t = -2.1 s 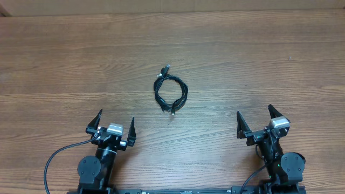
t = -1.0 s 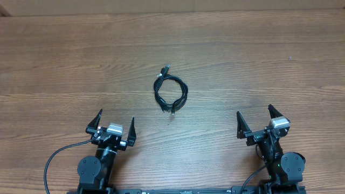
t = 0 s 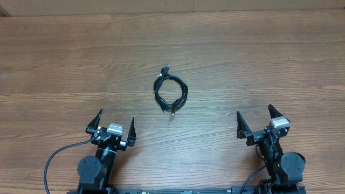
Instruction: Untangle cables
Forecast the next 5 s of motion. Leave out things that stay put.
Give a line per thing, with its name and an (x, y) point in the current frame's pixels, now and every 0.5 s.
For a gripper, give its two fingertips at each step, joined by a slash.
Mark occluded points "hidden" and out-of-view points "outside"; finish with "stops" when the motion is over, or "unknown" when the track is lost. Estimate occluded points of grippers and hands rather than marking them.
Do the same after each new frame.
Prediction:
black cable bundle: (170, 91) (170, 91) (170, 91) (170, 91) (170, 91) (170, 91) (170, 91) (170, 91) (171, 91) (171, 91) (186, 74)
robot's left gripper: (103, 111)/(132, 118) (103, 111)/(132, 118) (101, 111)/(130, 117) (102, 112)/(131, 116) (104, 107)/(134, 114) (106, 86)/(136, 93) (116, 75)/(142, 76) (147, 81)/(161, 79) (151, 88)/(159, 87) (156, 87)/(156, 87) (174, 63)/(174, 63)
robot's right gripper: (240, 112)/(267, 106) (240, 112)/(267, 106) (240, 112)/(268, 106) (237, 114)/(263, 107) (238, 120)/(264, 111) (239, 110)/(266, 103) (236, 86)/(261, 86) (229, 88)/(250, 90) (229, 88)/(250, 91) (227, 88)/(248, 90) (219, 80)/(235, 82)

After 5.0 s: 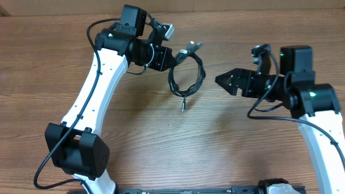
black cable bundle: (187, 73) (193, 72) (190, 69) (176, 71) (173, 71) (178, 66) (176, 67) (180, 64) (180, 72) (173, 96) (179, 106)
robot's left gripper: (175, 63)/(176, 63) (182, 61)/(182, 61) (180, 54)/(180, 54) (174, 61)/(174, 61) (166, 59)/(166, 59) (174, 45)/(174, 44) (175, 42)/(175, 42) (178, 43)/(178, 43) (167, 54)/(168, 54) (169, 81)/(169, 81) (178, 103)/(184, 106)
robot's right gripper: (217, 80)/(233, 82) (207, 82)/(221, 89) (217, 86)/(232, 93) (194, 78)/(203, 81) (189, 70)/(202, 77) (175, 68)/(188, 69) (165, 67)/(177, 67) (174, 61)/(179, 62) (194, 79)/(195, 79) (194, 85)/(205, 86) (236, 77)/(247, 84)

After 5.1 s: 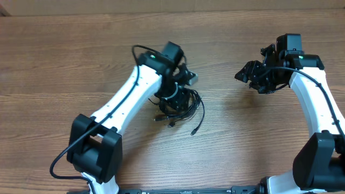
black cable bundle: (181, 107) (181, 107) (181, 107) (181, 107) (181, 107) (190, 84) (198, 69) (200, 54) (192, 54) (188, 65) (191, 69)
robot's left gripper: (179, 105)/(187, 109) (172, 84)/(181, 89) (175, 84)/(181, 91) (174, 89)/(179, 95) (175, 92)/(176, 93) (177, 67)/(177, 67) (192, 62)/(193, 62) (200, 47)/(200, 47) (181, 38)/(181, 38) (187, 51)/(187, 51) (191, 53)/(191, 53)
robot's right gripper: (236, 77)/(248, 84) (236, 78)/(248, 85) (236, 78)/(248, 85) (236, 78)/(248, 85) (236, 78)/(248, 85) (224, 66)/(232, 70) (206, 65)/(215, 72) (209, 78)/(219, 85) (205, 72)/(214, 72) (183, 79)/(189, 76) (183, 77)/(186, 75)

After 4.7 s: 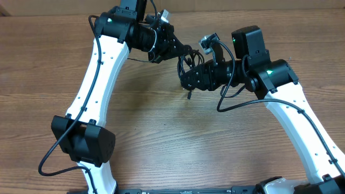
black cable bundle: (190, 68) (192, 70) (188, 101) (205, 115) (210, 117) (210, 117) (210, 117) (210, 117) (210, 117) (202, 107) (193, 94)
robot's left gripper: (187, 51)/(187, 51) (192, 54)/(192, 54) (165, 58)/(173, 55) (171, 73)/(180, 74) (187, 84)/(197, 86) (192, 106)/(200, 106) (193, 112)/(199, 111) (195, 113)/(200, 112) (197, 114)/(198, 114) (202, 96)/(202, 96) (187, 61)/(187, 61)
robot's right gripper: (183, 78)/(188, 75) (184, 77)/(184, 77) (193, 76)/(193, 76) (203, 75)/(203, 75) (262, 73)/(268, 79) (263, 74)/(272, 82) (262, 75)/(272, 84) (260, 76)/(269, 84) (260, 76)/(269, 84) (254, 75)/(264, 82) (237, 71)/(243, 75)

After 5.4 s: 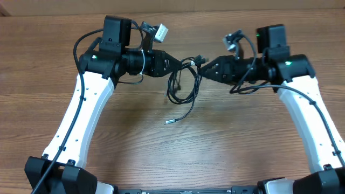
black cable bundle: (185, 84) (179, 88) (185, 89) (186, 91) (191, 91) (196, 92) (202, 91) (198, 86) (246, 95) (274, 99) (235, 92)
robot's left gripper: (180, 64)/(181, 64) (172, 62)/(172, 62) (174, 64)/(174, 64) (177, 67)/(178, 66) (169, 69)/(179, 61) (192, 68)/(201, 64) (203, 77)/(208, 75) (193, 71)/(193, 71) (184, 60)/(184, 60) (147, 49)/(147, 49) (161, 59)/(164, 59)
robot's right gripper: (200, 73)/(206, 75) (185, 71)/(193, 73) (172, 79)/(180, 76) (175, 75)/(175, 75) (194, 63)/(194, 63) (198, 62)/(198, 62) (198, 60)/(198, 60) (223, 76)/(223, 76) (259, 86)/(259, 86) (270, 80)/(270, 80) (230, 75)/(230, 75)

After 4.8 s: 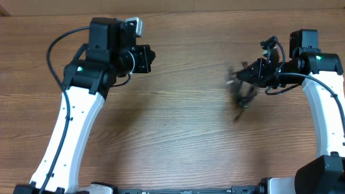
black cable bundle: (243, 91) (224, 94) (221, 96) (222, 96) (223, 98) (215, 88) (224, 89) (227, 95) (201, 96) (199, 96) (198, 96)
robot's left gripper: (154, 55)/(154, 55) (172, 64)/(182, 65) (214, 63)/(222, 72) (217, 69)/(224, 78) (220, 75)/(225, 82) (205, 71)/(205, 71) (179, 55)/(179, 55) (173, 58)/(173, 58) (155, 51)/(155, 51) (180, 66)/(180, 66) (180, 85)/(197, 82)
robot's right gripper: (237, 76)/(237, 76) (226, 76)/(226, 76) (224, 77)/(224, 77) (224, 77)/(224, 77) (224, 77)/(224, 77) (241, 74)/(241, 74) (260, 82)/(260, 82) (216, 79)/(216, 79) (172, 103)/(182, 103) (198, 77)/(214, 80) (218, 72)/(235, 78)

